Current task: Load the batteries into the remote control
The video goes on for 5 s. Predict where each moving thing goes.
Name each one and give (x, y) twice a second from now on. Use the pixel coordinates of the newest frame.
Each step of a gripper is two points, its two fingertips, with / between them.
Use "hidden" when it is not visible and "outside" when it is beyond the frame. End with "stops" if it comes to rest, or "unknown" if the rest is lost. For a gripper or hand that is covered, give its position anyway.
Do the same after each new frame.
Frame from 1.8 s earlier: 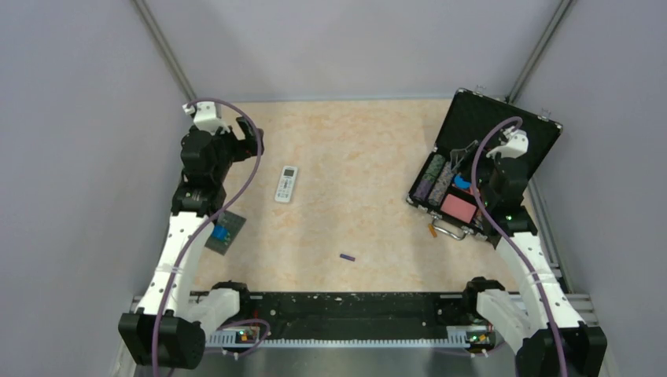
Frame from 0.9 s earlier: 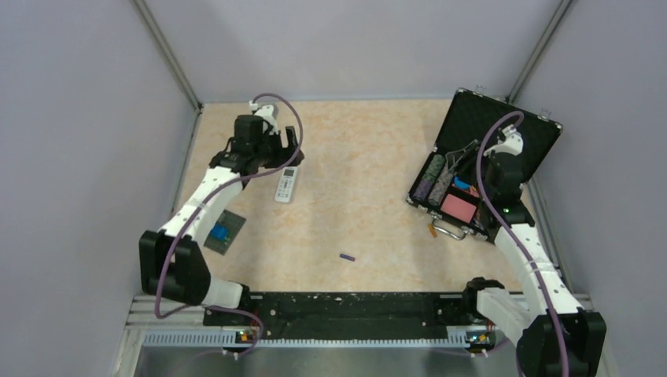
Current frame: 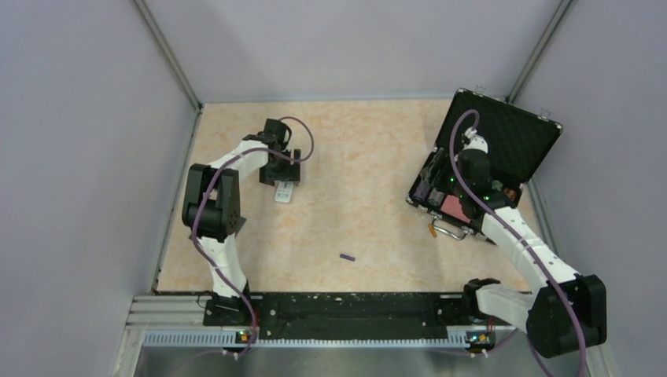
white remote control: (287, 184) (287, 183) (297, 169) (325, 129) (339, 126) (338, 128) (337, 130) (334, 131) (330, 137) (329, 141) (328, 145)
robot's left gripper: (274, 185)/(297, 184) (282, 184)/(295, 182) (293, 168)/(306, 164) (325, 129)/(332, 124) (341, 125)/(345, 121) (343, 125)/(347, 120) (344, 126)/(347, 122) (336, 124)/(346, 120) (326, 126)/(340, 121) (323, 137)/(336, 135) (324, 137)/(335, 135)
robot's right gripper: (423, 172)/(440, 178) (418, 174)/(430, 178) (400, 167)/(414, 171) (348, 143)/(360, 145) (336, 140)/(341, 142) (336, 142)/(337, 144) (334, 145)/(335, 145) (325, 150)/(331, 149) (323, 162)/(334, 157) (325, 160)/(337, 155) (327, 166)/(338, 160)

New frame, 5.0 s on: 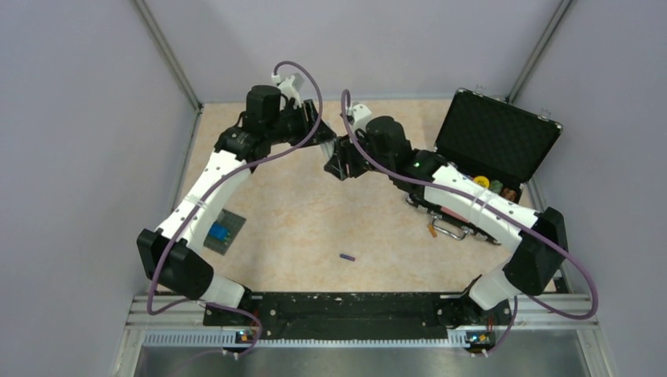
white remote control: (328, 145) (327, 146) (326, 144) (326, 138) (324, 134) (320, 132) stops
robot's left gripper: (324, 137)/(335, 135) (325, 137)/(336, 134) (326, 137)/(332, 136) (321, 120)/(327, 119) (316, 122)/(321, 122) stops
robot's right gripper: (326, 166)/(338, 160) (326, 168)/(337, 161) (319, 169)/(343, 156) (340, 139)/(355, 141) (341, 138)/(347, 142) (334, 141)/(340, 147) (332, 143)/(336, 146) (331, 138)/(334, 141) (331, 139)/(335, 142) stops

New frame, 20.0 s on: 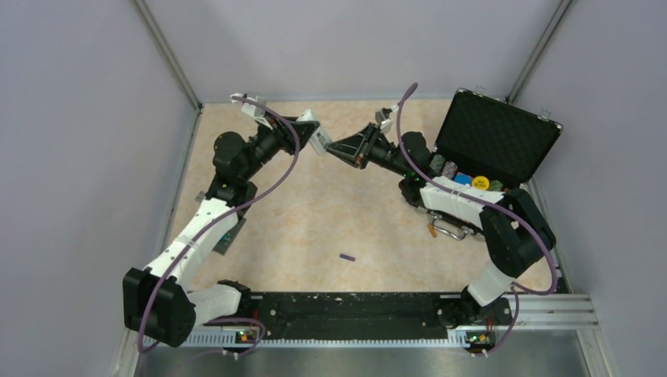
white remote control: (315, 132) (315, 132) (315, 133) (315, 135) (314, 138) (317, 168) (317, 168) (320, 149) (321, 138) (321, 138) (324, 144)
robot's left gripper: (315, 120)/(320, 122) (315, 120)/(320, 122) (314, 121)/(319, 123) (313, 124)/(319, 126) (313, 125)/(319, 128) (314, 157)/(320, 159) (313, 156)/(319, 156) (313, 132)/(317, 130) (312, 120)/(315, 118) (311, 121)/(313, 118) (311, 138)/(318, 134)
robot's right gripper: (326, 146)/(326, 148) (325, 146)/(325, 148) (324, 147)/(325, 148) (324, 149)/(324, 150) (324, 151)/(324, 151) (323, 144)/(323, 144) (332, 149)/(339, 160) (333, 146)/(342, 155) (332, 136)/(331, 142) (328, 140)/(327, 143) (334, 149)/(334, 151)

